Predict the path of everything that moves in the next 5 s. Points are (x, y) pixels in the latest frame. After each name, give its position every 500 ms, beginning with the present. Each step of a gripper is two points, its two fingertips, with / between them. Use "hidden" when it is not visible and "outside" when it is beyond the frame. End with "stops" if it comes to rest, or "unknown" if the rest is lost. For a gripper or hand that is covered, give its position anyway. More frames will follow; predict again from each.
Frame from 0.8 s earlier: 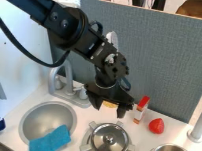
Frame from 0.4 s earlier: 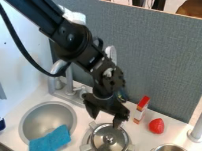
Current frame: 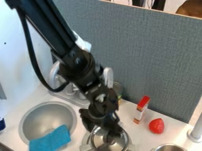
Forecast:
round steel pot lid: (110, 139) (110, 139) (110, 139) (110, 139) (110, 138) (115, 139) (135, 141) (156, 143) (176, 145) (174, 150) (173, 150)
black robot gripper: (90, 131)/(109, 142) (91, 137)/(107, 148) (94, 138)/(112, 149) (101, 141)/(118, 150) (105, 141)/(116, 146) (111, 140)/(117, 143) (132, 142)/(138, 145) (153, 144)/(160, 147) (174, 146)/(181, 149) outside outside

